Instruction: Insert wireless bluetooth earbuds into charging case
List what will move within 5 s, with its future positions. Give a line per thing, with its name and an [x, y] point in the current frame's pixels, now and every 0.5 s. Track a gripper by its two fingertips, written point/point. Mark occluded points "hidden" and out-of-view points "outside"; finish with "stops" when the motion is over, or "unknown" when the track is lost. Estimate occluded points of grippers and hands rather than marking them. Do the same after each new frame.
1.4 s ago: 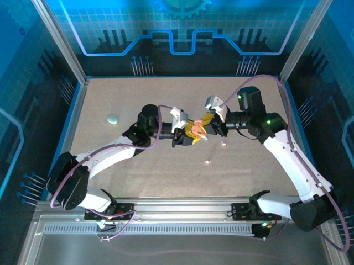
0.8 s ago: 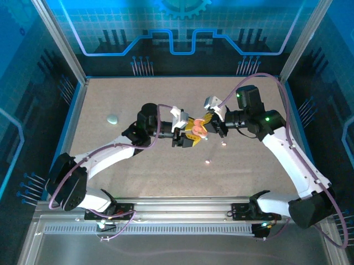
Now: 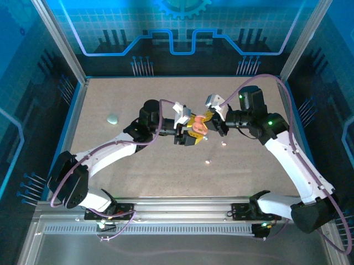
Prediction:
pink charging case: [200, 125] [199, 125] [199, 124] [198, 122] [195, 119] [193, 117] stops
robot's left gripper: [203, 123]/[204, 135] [203, 124]/[204, 134] [203, 125]/[204, 133] [199, 123]/[201, 131] [196, 118]/[199, 125] stops
robot's right gripper: [202, 118]/[203, 116] [202, 118]/[203, 116] [202, 118]/[204, 115] [223, 102]/[230, 99] [225, 136]/[230, 139] [207, 150]/[214, 152] [202, 153]/[208, 154] [204, 156]/[210, 157] [204, 159]/[210, 160] stops

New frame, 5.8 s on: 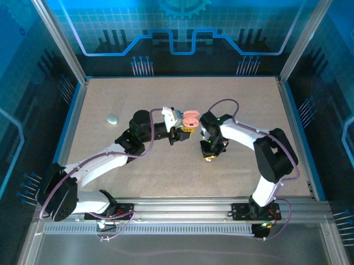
pink charging case: [191, 119] [188, 120] [186, 123] [184, 126] [185, 126] [187, 124] [190, 123] [190, 123] stops
pink earbud: [209, 160] [210, 141] hidden hidden hidden hidden [201, 121] [198, 121] [194, 122] [190, 123] [187, 125]
robot's left gripper: [191, 119]/[194, 126] [188, 120]/[192, 127] [182, 124]/[186, 132] [183, 126]/[186, 133] [187, 125]/[191, 132] [190, 120]/[194, 128] [192, 121]/[195, 129] [193, 120]/[196, 128] stops
robot's right gripper: [206, 155]/[209, 155] [208, 136]/[210, 136] [210, 124]/[212, 124] [214, 119]/[216, 120] [216, 112]/[217, 112] [205, 114]/[206, 115] [202, 115]/[203, 115] [198, 114]/[198, 115] [195, 114]/[195, 115] [190, 116]/[191, 117] [186, 119]/[187, 120]

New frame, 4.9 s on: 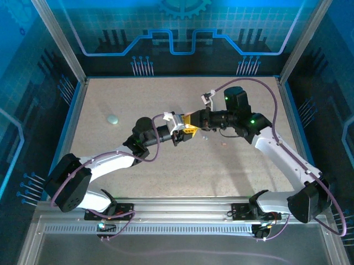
robot's right gripper: [186, 119]/[187, 120] [189, 117]/[190, 117] [189, 115]/[190, 116] [188, 117]/[191, 118] [189, 117]/[193, 119] [190, 117]/[193, 119] [188, 118]/[194, 119] [190, 121]/[195, 121] [192, 123]/[196, 122] stops

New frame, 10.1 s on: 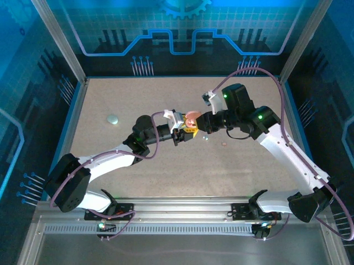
pink earbud: [192, 123] [192, 123] [191, 123] [191, 123] [190, 123] [190, 123] [191, 124] hidden [190, 121] [188, 119] [186, 119]
robot's left gripper: [195, 119]/[198, 126] [195, 119]/[198, 127] [195, 119]/[198, 127] [195, 119]/[198, 127] [194, 118]/[198, 126] [194, 118]/[198, 126] [195, 120]/[198, 127] [195, 121]/[199, 128] [194, 117]/[198, 125] [190, 115]/[194, 122] [188, 115]/[193, 123]
robot's right gripper: [196, 121]/[198, 120] [195, 118]/[197, 118] [194, 121]/[196, 120] [193, 118]/[198, 118] [191, 117]/[196, 117] [191, 117]/[194, 117] [193, 121]/[195, 121] [189, 121]/[195, 121] [196, 118]/[203, 117] [224, 125]/[229, 128] [221, 139]/[228, 141]

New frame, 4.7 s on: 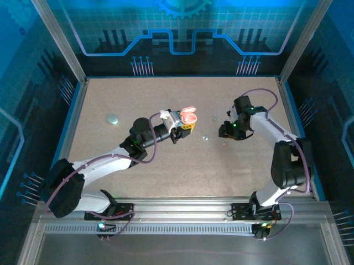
pink earbud: [224, 144] hidden hidden [223, 142] [218, 140] [213, 140] stops
robot's right gripper: [222, 134]/[228, 136] [221, 146]/[230, 150] [219, 144]/[227, 149] [220, 137]/[225, 140] [218, 135]/[222, 137] [212, 135]/[217, 137] [211, 133]/[216, 134] [210, 135]/[214, 136] stops

